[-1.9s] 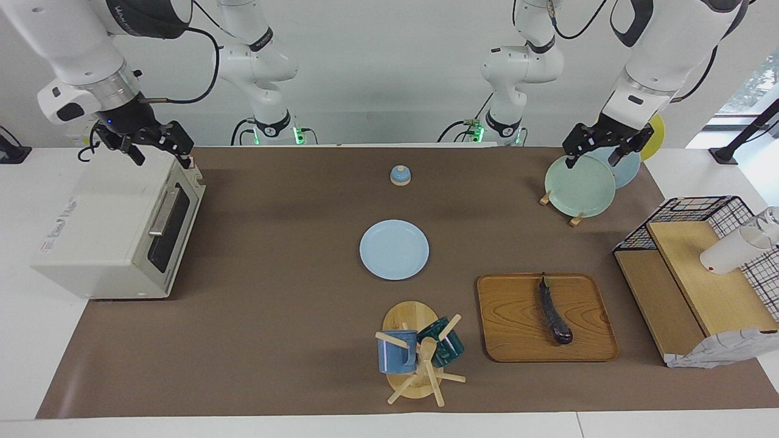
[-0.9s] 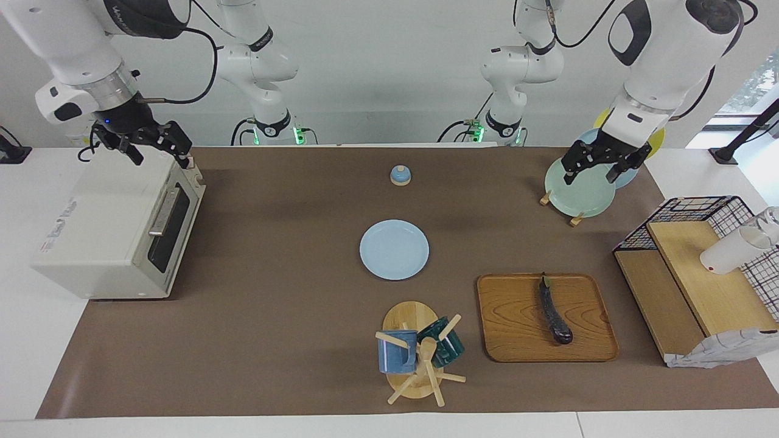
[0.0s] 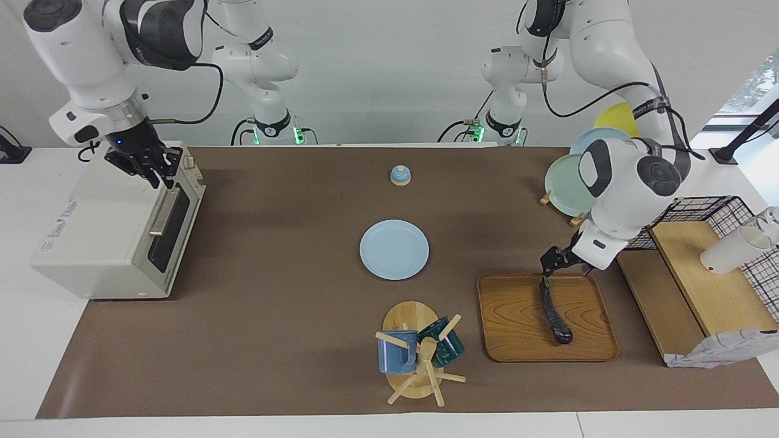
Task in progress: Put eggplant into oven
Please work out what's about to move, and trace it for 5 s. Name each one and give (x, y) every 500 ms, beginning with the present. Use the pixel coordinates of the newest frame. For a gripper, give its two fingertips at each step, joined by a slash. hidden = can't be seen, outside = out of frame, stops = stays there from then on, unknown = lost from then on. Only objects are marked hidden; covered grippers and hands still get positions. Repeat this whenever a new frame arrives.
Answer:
dark purple eggplant: (555, 314) (555, 314) (555, 314) (555, 309) (544, 290) (486, 251) (403, 233) (398, 243) stops
oven door with glass window: (174, 227) (174, 227) (174, 227) (181, 228) (191, 233) (205, 242) (211, 246) stops
left gripper: (156, 186)/(172, 186) (164, 198)/(172, 197) (163, 203)/(170, 201) (187, 212)/(194, 209) (212, 224)/(220, 220) (236, 241)/(243, 238) (256, 254)/(263, 251) (281, 249)/(287, 248) (285, 248)/(291, 247) (367, 225)/(384, 224) (414, 240)/(432, 238)
right gripper: (547, 275)/(583, 274) (533, 305)/(569, 307) (534, 307)/(567, 309) (541, 300)/(561, 300) (535, 280)/(545, 279) (477, 241)/(488, 240) (396, 226)/(408, 226) (395, 238)/(410, 238) (418, 241)/(455, 241) (542, 228)/(583, 228) (562, 201)/(605, 201)

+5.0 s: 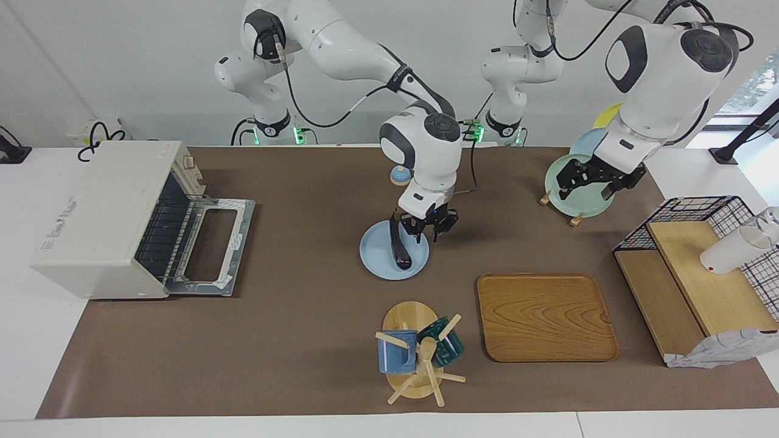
dark purple eggplant: (398, 243) (397, 243) (389, 242) (309, 229) (219, 227) (178, 230) (162, 233) (172, 229) stops
light blue plate: (394, 249) (392, 249) (383, 248) (303, 234) (218, 225) (180, 227) (165, 232) (169, 230) stops
left gripper: (417, 241)/(436, 240) (419, 244)/(429, 241) (412, 244)/(417, 241) (334, 229)/(340, 234) (252, 216)/(257, 221) (211, 216)/(216, 221) (195, 219)/(200, 224) (196, 219)/(203, 222) (204, 222)/(217, 220) (250, 244)/(256, 240) (246, 251)/(252, 247)
right gripper: (564, 198)/(606, 198) (561, 183)/(604, 184) (560, 174)/(603, 175) (561, 170)/(605, 170) stops

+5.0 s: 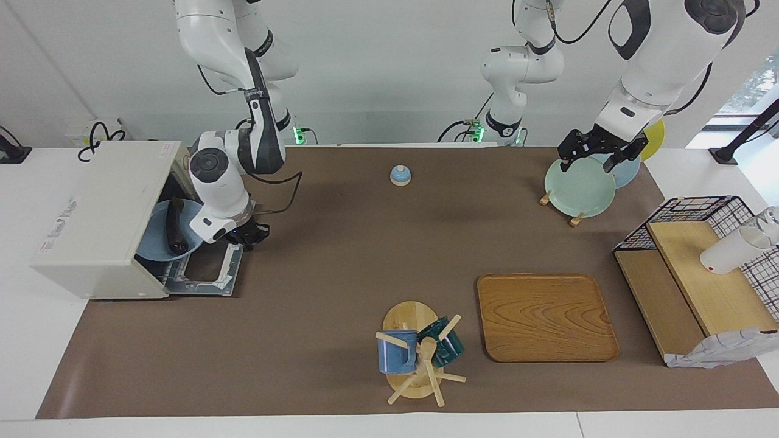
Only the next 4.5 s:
dark purple eggplant: (175, 227) (175, 227) (173, 227) (157, 228) hidden hidden hidden hidden hidden hidden
light blue plate: (172, 229) (172, 229) (171, 229) (158, 227) (147, 226) stops
oven door with glass window: (211, 246) (211, 246) (210, 245) (195, 234) (179, 227) stops
left gripper: (246, 251)/(252, 247) (246, 251)/(252, 247) (243, 246)/(250, 243) (217, 226)/(225, 223) (184, 201)/(200, 198) (174, 181)/(204, 177) (167, 173)/(206, 169) (143, 174)/(195, 172) stops

